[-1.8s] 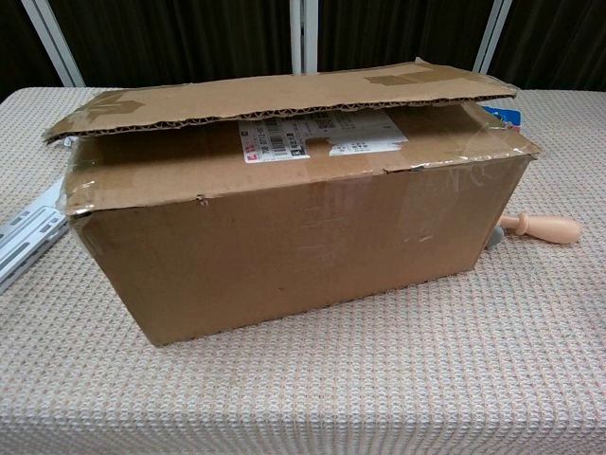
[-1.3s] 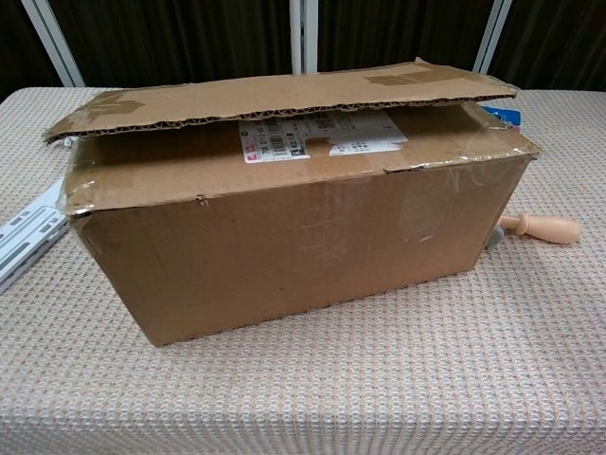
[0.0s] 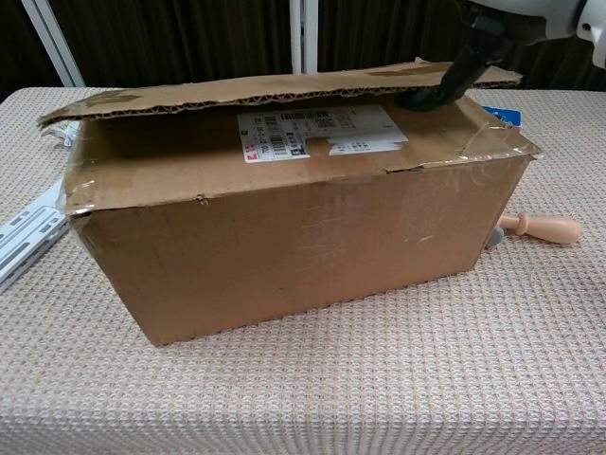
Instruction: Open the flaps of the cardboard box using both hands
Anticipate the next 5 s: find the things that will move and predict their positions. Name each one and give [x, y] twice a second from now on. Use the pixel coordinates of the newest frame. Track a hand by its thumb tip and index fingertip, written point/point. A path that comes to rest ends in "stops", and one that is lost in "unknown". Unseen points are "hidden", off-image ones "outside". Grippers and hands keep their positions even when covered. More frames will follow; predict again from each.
right robot hand: [397, 101]/[443, 43] outside outside outside outside [252, 36]/[234, 85] [266, 9]/[249, 28] outside outside outside [345, 72]/[274, 116]

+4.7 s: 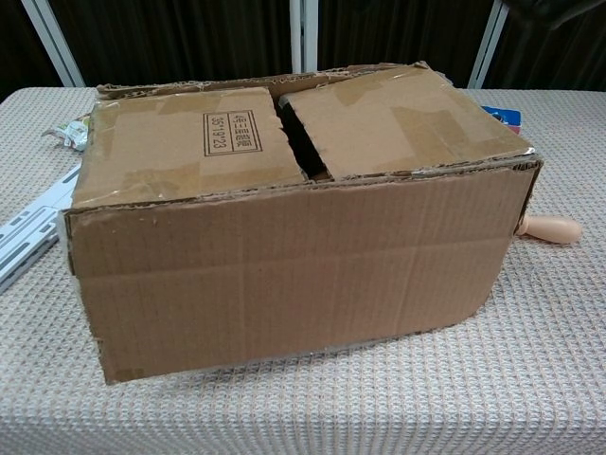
brown cardboard box: [297, 199] [297, 199] [297, 199] [305, 200] [317, 202] [322, 202] stops
right robot hand: outside [345, 72]/[274, 116] [335, 104]/[291, 162] [335, 108]/[318, 172] [348, 67]/[349, 124] [364, 17]/[365, 66] outside outside outside outside outside

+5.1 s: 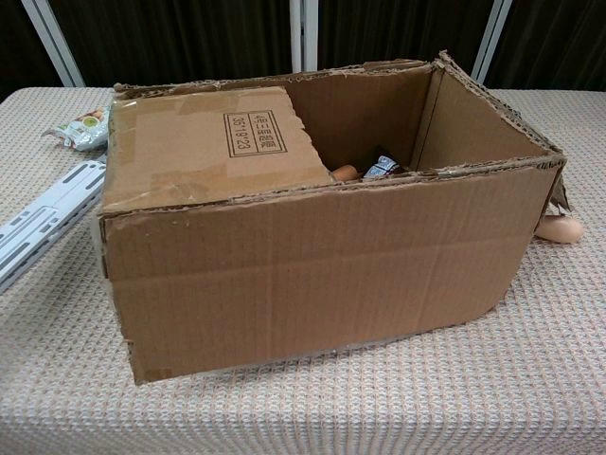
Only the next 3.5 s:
brown cardboard box: [324, 204] [324, 204] [324, 204] [299, 204] [294, 204] stops
left robot hand: outside [279, 39]/[307, 92] [326, 111]/[331, 159] [295, 86]/[287, 132] [218, 18]/[220, 44] outside outside outside

